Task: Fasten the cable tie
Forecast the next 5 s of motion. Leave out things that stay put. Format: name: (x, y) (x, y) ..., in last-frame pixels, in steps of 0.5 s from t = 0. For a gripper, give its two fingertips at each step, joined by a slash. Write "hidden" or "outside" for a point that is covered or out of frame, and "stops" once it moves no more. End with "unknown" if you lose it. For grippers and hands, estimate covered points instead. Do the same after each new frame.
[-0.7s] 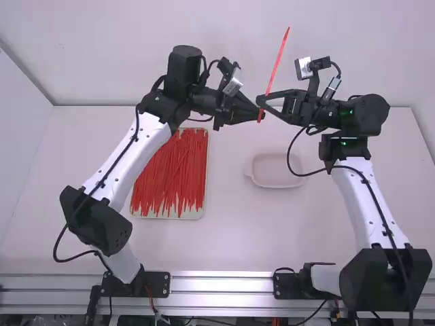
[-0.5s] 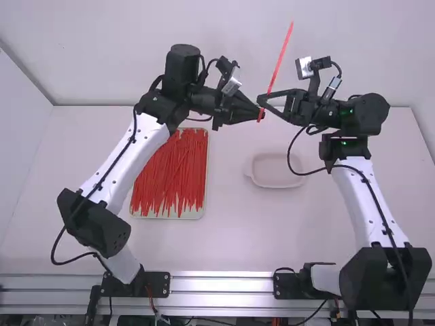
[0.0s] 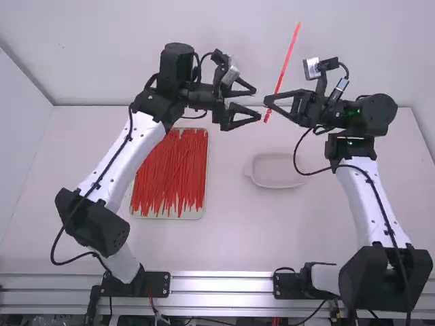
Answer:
red cable tie: (281, 75) (299, 92) (302, 109) (285, 127) (277, 142) (273, 160) (274, 164) (276, 168) stops
robot's left gripper: (254, 90)/(259, 114) (211, 102)/(221, 110) (208, 115)/(221, 122) (199, 126)/(214, 130) (197, 123)/(212, 127) (195, 122)/(210, 126) (188, 129)/(205, 131) (180, 124)/(198, 128) (164, 122)/(182, 126) (147, 122)/(161, 126) (124, 129)/(128, 129)
robot's right gripper: (267, 100)/(267, 100) (287, 103)/(287, 103) (290, 124)/(290, 124) (278, 143)/(278, 143) (270, 154)/(270, 154) (266, 165)/(276, 166) (262, 171)/(288, 175) (262, 161)/(291, 161) (296, 157)/(320, 158) (312, 161)/(325, 161) (317, 171)/(320, 171)

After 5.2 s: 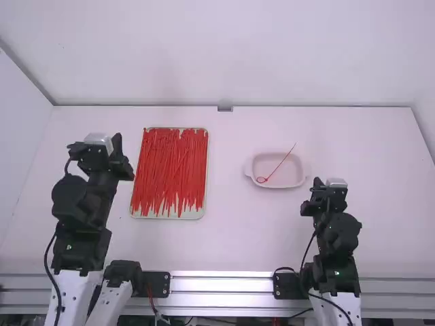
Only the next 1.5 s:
robot's left gripper: (120, 135)/(120, 135) (125, 162)/(125, 162) (131, 176)/(131, 176) (139, 185)/(139, 185)
robot's right gripper: (315, 178)/(315, 178) (311, 187)/(311, 187) stops

